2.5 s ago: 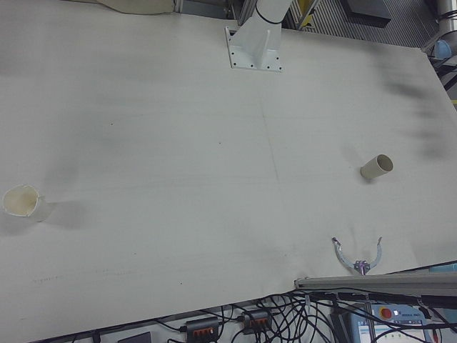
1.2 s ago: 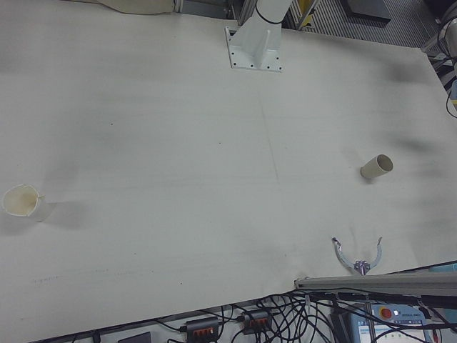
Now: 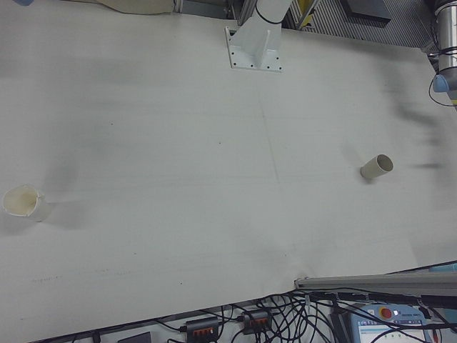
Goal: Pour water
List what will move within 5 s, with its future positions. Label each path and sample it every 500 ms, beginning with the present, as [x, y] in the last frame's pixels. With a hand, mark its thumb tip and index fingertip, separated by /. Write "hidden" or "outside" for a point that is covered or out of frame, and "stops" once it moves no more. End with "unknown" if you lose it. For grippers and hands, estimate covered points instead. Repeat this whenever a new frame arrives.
right robot hand: outside outside [388, 134]/[407, 182] [377, 142]/[398, 186] [369, 149]/[390, 184] [368, 151]/[387, 177] [367, 152]/[384, 170] [368, 152]/[383, 167] [369, 151]/[384, 165] [367, 151]/[382, 165] [364, 152]/[378, 166]

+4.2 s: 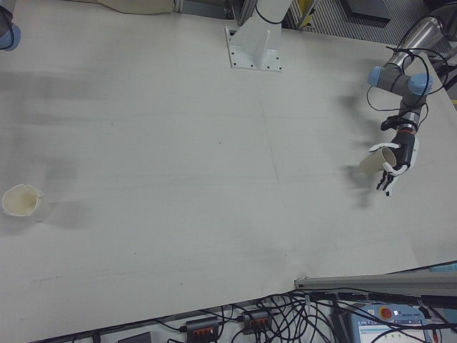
white paper cup: [26, 203] [26, 203] [26, 203] [30, 201] [35, 199] [44, 191] [87, 153] [194, 114] [260, 130] [267, 137] [261, 143]
tall beige cup: [377, 160] [374, 161] [371, 163] [369, 163] [368, 162] [363, 162] [340, 158] [306, 154] [295, 150] [291, 144] [289, 139]
left robot hand: outside outside [35, 173]/[0, 232] [30, 176]/[11, 227] [23, 181]/[27, 219] [19, 179]/[44, 207] [63, 133]/[93, 167] [207, 87]/[256, 115] [277, 114]/[311, 133] [282, 125]/[313, 145] [276, 131]/[306, 153]
right robot hand: [369, 150]/[384, 164] [366, 151]/[381, 166] [363, 153]/[377, 167] [361, 153]/[375, 167] [359, 152]/[373, 167] [355, 152]/[369, 166] [332, 147]/[344, 161] [299, 141]/[308, 157] [288, 137]/[296, 153] [283, 131]/[292, 148] [279, 127]/[289, 144]

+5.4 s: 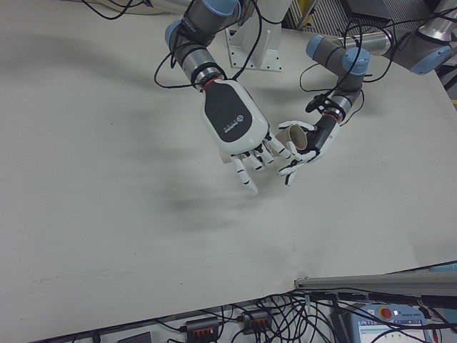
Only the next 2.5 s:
tall beige cup: [289, 139] [329, 156] [368, 173] [394, 177] [414, 175] [427, 174]
right robot hand: [278, 127]/[289, 143] [318, 144]/[332, 160] [358, 162]/[374, 177] [384, 167]/[401, 181] [403, 167]/[421, 180] [416, 167]/[433, 179]

